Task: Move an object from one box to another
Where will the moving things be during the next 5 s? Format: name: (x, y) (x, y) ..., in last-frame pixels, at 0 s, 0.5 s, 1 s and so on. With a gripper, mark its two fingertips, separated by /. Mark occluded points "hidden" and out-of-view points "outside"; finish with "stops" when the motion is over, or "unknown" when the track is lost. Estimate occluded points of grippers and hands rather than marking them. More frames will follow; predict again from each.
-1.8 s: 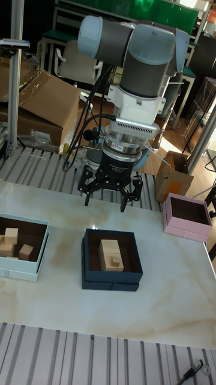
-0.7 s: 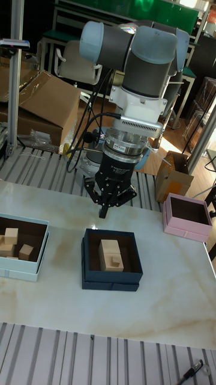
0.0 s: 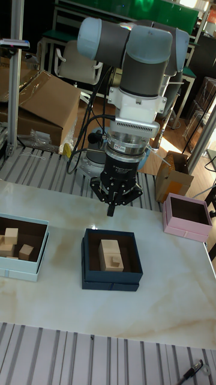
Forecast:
black two-finger gripper: (109, 215)/(111, 216) (106, 215)/(109, 216) (104, 215)/(107, 216) (104, 217)/(107, 217) (104, 218)/(106, 218) (105, 220)/(107, 221) (111, 229)/(113, 230) (115, 237)/(119, 238) (110, 239)/(121, 240) (106, 240)/(123, 243) (106, 244)/(124, 247)

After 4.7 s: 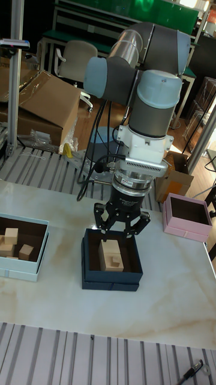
small wooden cube: (115, 262) (115, 262) (115, 262) (115, 262) (115, 262) (116, 257) (117, 251) (118, 246) (104, 239) (90, 232) (75, 226)
black two-finger gripper: (105, 241)/(124, 244) (106, 246)/(124, 249) (108, 252)/(124, 255) (108, 256)/(124, 259) (107, 260)/(123, 263) (109, 256)/(123, 258) (111, 251)/(123, 253) (114, 246)/(123, 248) (99, 240)/(109, 241) (84, 233)/(95, 235) (70, 227)/(80, 228)

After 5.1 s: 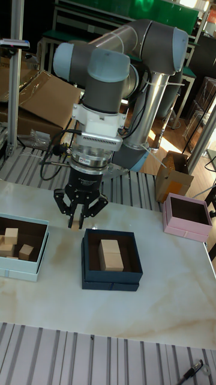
small wooden cube: (75, 226) (68, 226) (62, 226) (53, 225) (43, 224) (35, 222) (27, 219) (20, 219) (15, 222) (11, 226) (10, 226)
black two-finger gripper: (70, 227)/(80, 228) (63, 227)/(73, 228) (56, 227)/(67, 229) (48, 227)/(59, 228) (37, 226)/(48, 227) (29, 223)/(40, 224) (21, 221)/(32, 222) (14, 221)/(25, 222) (10, 225)/(21, 225) (5, 228)/(16, 229) (4, 228)/(15, 229)

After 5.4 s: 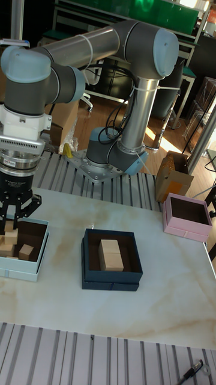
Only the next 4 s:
small wooden cube: (9, 226) (9, 227) (9, 228) (9, 228) (9, 228) (8, 230) stops
black two-finger gripper: (3, 228)/(15, 229) (3, 229)/(14, 230) (3, 230)/(15, 230) (4, 230)/(15, 231) (4, 230)/(15, 231) (0, 227)/(19, 229) (9, 219)/(23, 220) (18, 212)/(27, 212) (27, 204)/(31, 204)

